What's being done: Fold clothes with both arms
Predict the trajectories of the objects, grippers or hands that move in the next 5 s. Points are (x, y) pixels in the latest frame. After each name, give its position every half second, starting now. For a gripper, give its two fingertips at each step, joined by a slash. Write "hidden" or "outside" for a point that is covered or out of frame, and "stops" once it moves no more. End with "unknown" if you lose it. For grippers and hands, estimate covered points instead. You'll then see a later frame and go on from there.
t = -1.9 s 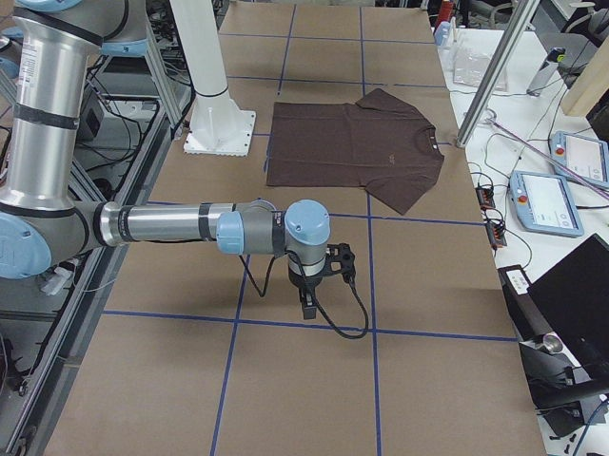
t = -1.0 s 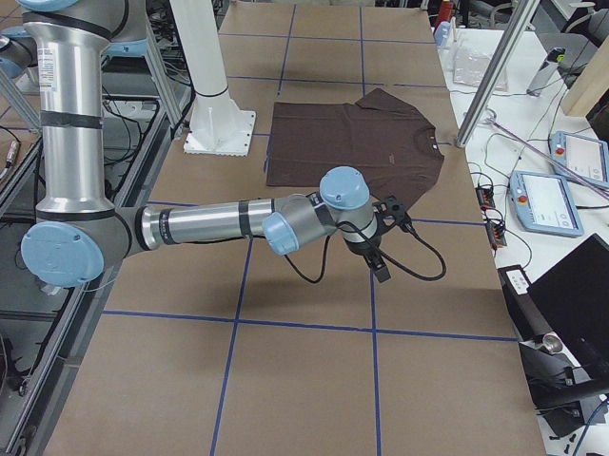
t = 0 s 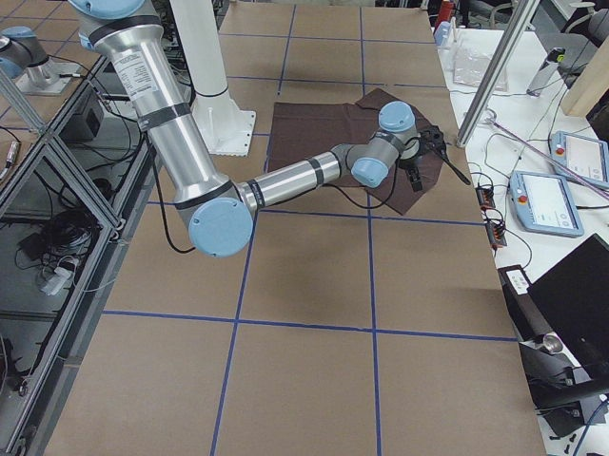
robot's right gripper: (408, 167)/(417, 190) (411, 182)/(417, 201) (404, 190)/(409, 207) (404, 195)/(407, 210) (404, 198)/(407, 214) (403, 201)/(406, 215) (403, 201)/(405, 215) (402, 201)/(405, 215) (402, 202)/(404, 214) (405, 199)/(405, 200) (405, 172)/(405, 172)

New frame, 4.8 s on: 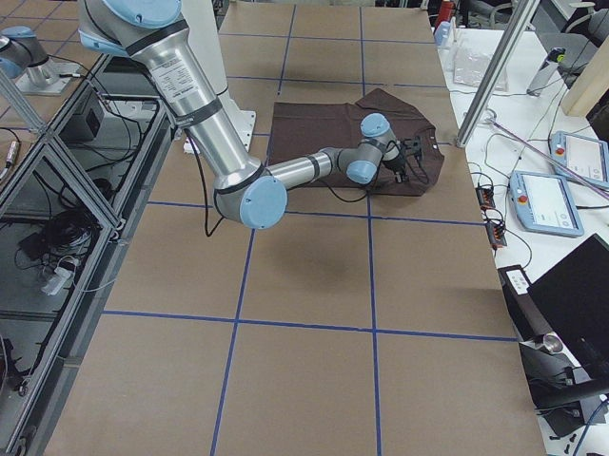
robot's left gripper: outside outside outside outside outside (381, 24)/(381, 29) (391, 59)/(393, 65) (382, 77)/(384, 84) (377, 84)/(378, 90) stops
robot's right gripper: (406, 185)/(407, 185) (400, 160)/(400, 160) (396, 156)/(396, 156) (402, 144)/(404, 159) (411, 150)/(418, 172) (408, 172)/(418, 196) (407, 177)/(417, 200) stops

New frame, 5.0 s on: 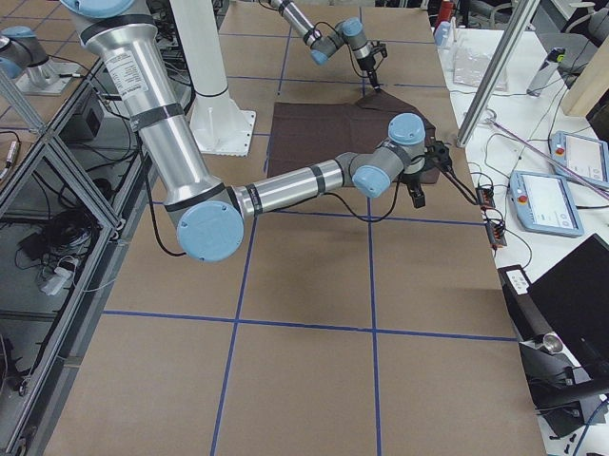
robot's left gripper: (376, 87)/(377, 93) (378, 91)/(378, 92) (383, 93)/(383, 94) (386, 100)/(386, 100) (387, 106)/(387, 106) (384, 100)/(386, 107) (362, 84)/(362, 92) (323, 88)/(323, 94) (293, 90)/(293, 98) (278, 97)/(279, 104) (276, 101)/(276, 105)
robot's right gripper: (407, 181)/(417, 205) (407, 182)/(417, 205) (407, 181)/(417, 205) (408, 182)/(417, 205) (407, 183)/(417, 206) (405, 177)/(415, 201) (379, 149)/(383, 171) (326, 145)/(326, 166) (302, 154)/(299, 175) stops

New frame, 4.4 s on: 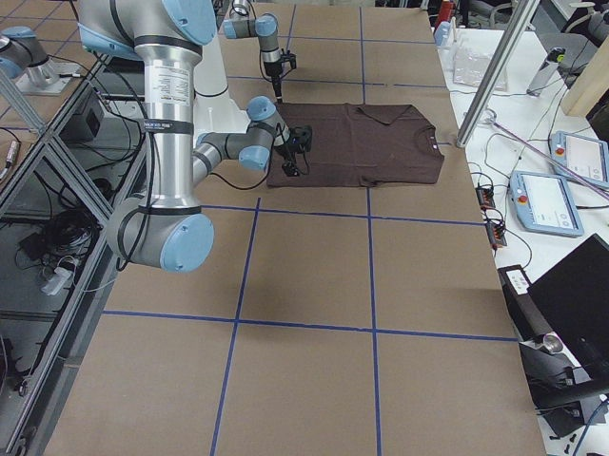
robot's right gripper: (301, 154)/(298, 175) (300, 153)/(298, 174) (301, 152)/(298, 173) (301, 151)/(298, 172) (301, 151)/(298, 172) (300, 155)/(295, 173) (294, 165)/(290, 179) (283, 169)/(280, 182) (276, 172)/(273, 184) stops

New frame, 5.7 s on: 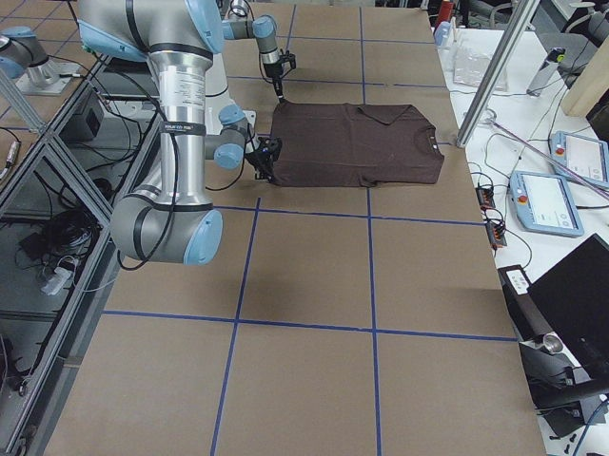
dark brown T-shirt: (354, 145) (345, 141) (336, 137) (333, 134) (345, 136) (351, 137) (356, 138) stops
robot's left gripper: (281, 103)/(281, 103) (278, 87)/(278, 87) (262, 64)/(262, 64) (271, 61)/(271, 62) (307, 54)/(307, 54) (346, 61)/(346, 61) (370, 79)/(370, 80) (380, 90)/(380, 91) (383, 94)/(383, 95) (383, 93)/(383, 96) (366, 80)/(365, 90)
robot's right gripper: (273, 182)/(273, 182) (269, 165)/(269, 165) (248, 133)/(248, 133) (263, 125)/(263, 126) (301, 121)/(301, 121) (345, 131)/(345, 131) (374, 152)/(374, 152) (388, 167)/(388, 167) (391, 172)/(391, 172) (392, 171)/(392, 175) (392, 156)/(393, 171)

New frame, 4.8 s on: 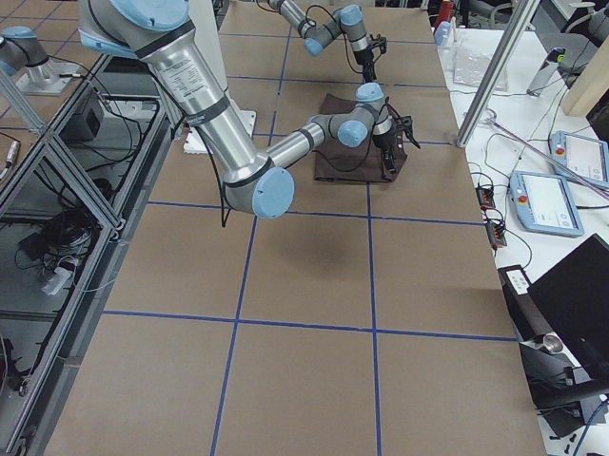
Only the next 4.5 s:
dark brown T-shirt: (360, 140) (360, 140) (360, 140) (360, 141) (360, 141) (363, 132) (368, 122) (372, 114) (377, 114) (381, 114)
robot's left gripper: (377, 84)/(376, 93) (351, 84)/(349, 93) (334, 96)/(333, 101) (331, 97)/(330, 102) (327, 99)/(326, 105) (327, 102)/(327, 102) (346, 86)/(346, 87) (387, 75)/(387, 76) (413, 78)/(413, 79) (408, 65)/(407, 73)
robot's right gripper: (394, 164)/(394, 173) (391, 152)/(392, 169) (390, 151)/(392, 168) (390, 152)/(392, 169) (390, 152)/(392, 169) (390, 153)/(392, 169) (390, 153)/(391, 169) (390, 152)/(391, 169) (385, 147)/(386, 164) (383, 129)/(381, 146)

